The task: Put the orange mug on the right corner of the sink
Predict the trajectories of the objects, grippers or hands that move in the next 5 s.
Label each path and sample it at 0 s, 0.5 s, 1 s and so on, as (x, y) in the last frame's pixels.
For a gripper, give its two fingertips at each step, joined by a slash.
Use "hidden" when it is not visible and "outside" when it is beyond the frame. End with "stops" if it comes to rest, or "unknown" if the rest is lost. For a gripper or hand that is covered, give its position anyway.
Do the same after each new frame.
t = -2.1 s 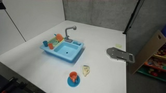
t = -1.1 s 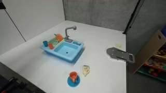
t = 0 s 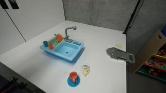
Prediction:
gripper: (15, 9)/(6, 9) (35, 14)/(26, 11) (45, 24)/(38, 20) (46, 27)/(40, 22) (53, 32)/(47, 27) (65, 46)/(61, 38) (73, 55)/(68, 47) (77, 59)/(72, 51) (78, 61)/(73, 54) (78, 63)/(73, 55) (82, 69)/(76, 60)

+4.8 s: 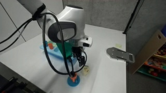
gripper: (80, 66)/(75, 58) (82, 73)/(76, 64) (82, 77)/(75, 68) (82, 77)/(75, 68) (83, 81)/(76, 72) (82, 85)/(74, 76) (81, 84)/(73, 75) (81, 84)/(73, 75) (82, 82)/(73, 75) (83, 80)/(73, 74) (82, 79)/(72, 74)

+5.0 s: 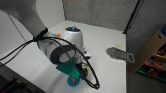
orange mug: (73, 76) (73, 76) (73, 76) (74, 76) (74, 76) (74, 76) (74, 72) (73, 67) (72, 64) (71, 63) (68, 59)
gripper: (82, 79)/(72, 74) (82, 80)/(71, 75) (82, 80)/(73, 75) (79, 78)/(76, 77) (78, 77)/(77, 77) (77, 77)/(77, 77) (77, 73)/(77, 73) (75, 67)/(75, 67) (75, 66)/(75, 66) (75, 66)/(74, 65) (72, 60)/(71, 59)

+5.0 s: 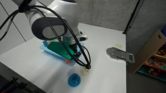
orange mug: (68, 59) (64, 52) (64, 49) (66, 49) (69, 51) (69, 52) (70, 54) stops
gripper: (72, 60)/(71, 59) (67, 53)/(66, 53) (66, 49)/(66, 49) (69, 49)/(69, 49) (71, 51)/(71, 51) (72, 51)/(72, 51) (73, 55)/(73, 54) (74, 56)/(73, 56) (72, 56)/(72, 56) (72, 57)/(72, 56) (73, 57)/(71, 55)

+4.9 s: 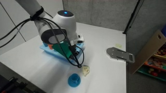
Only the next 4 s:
gripper: (73, 57)/(71, 56) (76, 58)/(69, 53) (78, 54)/(70, 49) (75, 51)/(67, 45) (72, 45)/(63, 40) (67, 39)/(56, 32) (61, 29)/(49, 23) (47, 18)/(34, 15) (27, 6)/(13, 4)

